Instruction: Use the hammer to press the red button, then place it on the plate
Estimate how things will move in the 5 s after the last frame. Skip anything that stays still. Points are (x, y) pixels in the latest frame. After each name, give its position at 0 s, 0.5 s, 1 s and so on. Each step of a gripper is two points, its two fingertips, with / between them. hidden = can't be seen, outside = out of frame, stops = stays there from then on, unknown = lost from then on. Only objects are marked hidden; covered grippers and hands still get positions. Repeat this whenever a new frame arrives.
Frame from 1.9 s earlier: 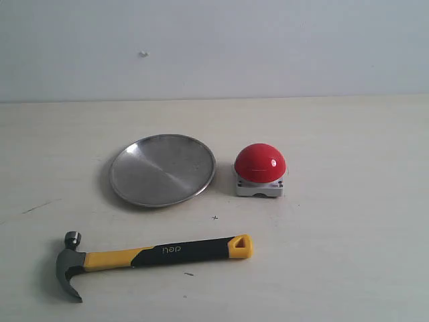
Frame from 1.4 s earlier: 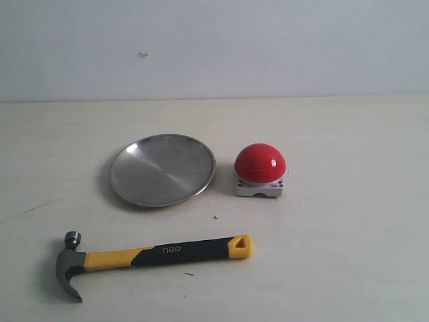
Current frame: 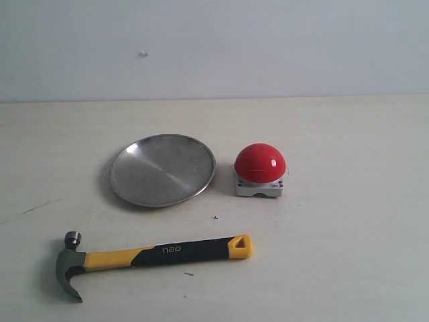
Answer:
robot's right gripper: outside outside outside outside outside outside outside (329, 162)/(329, 162) (207, 196)/(208, 191) (170, 228)/(172, 213) (161, 253)/(165, 223)

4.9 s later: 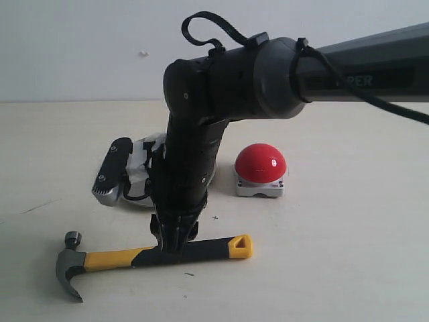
yellow and black claw hammer: (150, 258) (150, 258) (150, 258) (150, 258) (150, 258) (150, 258) (150, 257) (146, 253) (147, 246) (159, 231) (185, 233)
robot's right gripper: (167, 250)/(172, 220) (136, 248)/(139, 214) (116, 261)/(119, 227) (108, 275)/(112, 242) (107, 278)/(112, 246) (115, 275)/(120, 244) (108, 283)/(111, 250) (107, 269)/(109, 250) (94, 248)/(102, 229) (105, 219)/(118, 202) (129, 207)/(146, 191)

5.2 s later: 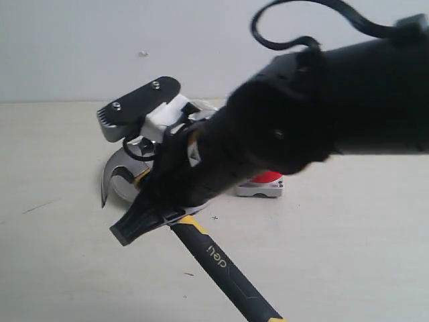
yellow and black claw hammer: (198, 241) (245, 214) (264, 199) (260, 204) (263, 210) (268, 203) (270, 202) (247, 183) (238, 179) (239, 184) (240, 188)
robot's left gripper: outside outside outside outside outside outside outside outside outside (34, 123)/(35, 123) outside
robot's right gripper: (143, 208)/(162, 192) (210, 170)/(231, 161) (267, 122)/(282, 125) (281, 130)/(291, 136) (283, 138)/(293, 145) (294, 130)/(303, 139) (296, 134)/(306, 144) (294, 114)/(301, 129) (266, 113)/(274, 127) (264, 115)/(274, 127) (260, 124)/(271, 134)

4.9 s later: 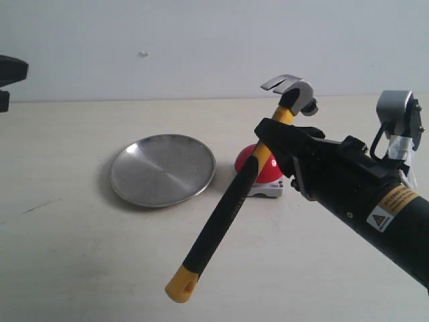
robot's left gripper: (21, 67)/(21, 67) outside (123, 119)/(124, 119) (171, 140)/(184, 163) (180, 187)/(194, 216) (189, 202)/(203, 230) (194, 210)/(209, 236) (206, 216)/(222, 241) (213, 213)/(228, 238) (219, 227)/(233, 254) (219, 223)/(233, 250)
robot's right gripper: (260, 124)/(270, 134) (261, 124)/(272, 134) (262, 124)/(272, 134) (262, 130)/(270, 144) (267, 129)/(274, 143) (269, 131)/(276, 146) (271, 136)/(279, 151) stops

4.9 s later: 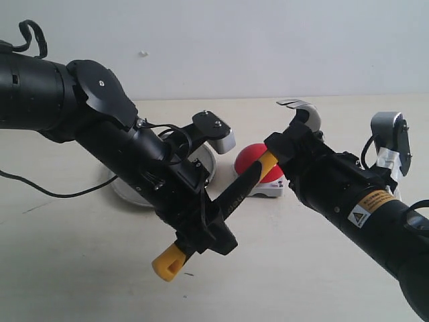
yellow and black claw hammer: (237, 193) (237, 192) (238, 191) (238, 192) (243, 195) (249, 196) (251, 197) (255, 197) (259, 196) (260, 191) (261, 184)
robot's left gripper: (219, 224)/(233, 251) (221, 227)/(230, 243) (222, 225)/(231, 240) (223, 226)/(232, 241) (224, 226)/(233, 240) (227, 224)/(237, 238) (229, 222)/(239, 235) (234, 221)/(243, 234) (232, 223)/(241, 235) (235, 219)/(244, 232) (240, 201)/(249, 213)
robot's right gripper: (269, 137)/(277, 151) (269, 139)/(277, 153) (268, 137)/(278, 150) (268, 138)/(277, 151) (262, 146)/(278, 164) (261, 155)/(279, 174) (257, 156)/(281, 178) (268, 158)/(295, 180) (282, 159)/(309, 181) (318, 168)/(343, 184) (405, 179)/(411, 180)

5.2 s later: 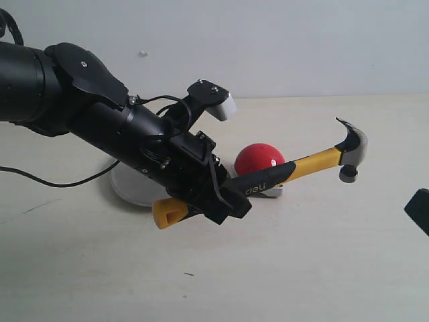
yellow and black claw hammer: (261, 180) (262, 178) (263, 174) (263, 163) (261, 149) (241, 116) (180, 107) (212, 108) (228, 120) (235, 134) (241, 148)
robot's left gripper: (240, 199)/(250, 211) (241, 197)/(251, 209) (243, 194)/(253, 206) (245, 184)/(256, 194) (244, 175)/(255, 185) (230, 135)/(244, 143) (161, 129)/(175, 140) (194, 132)/(213, 137) (185, 145)/(207, 149) (220, 146)/(243, 148) (232, 178)/(255, 183)
robot's right gripper: (410, 200)/(410, 200) (396, 229)/(396, 229) (396, 229)/(397, 229) outside outside outside outside outside outside outside outside

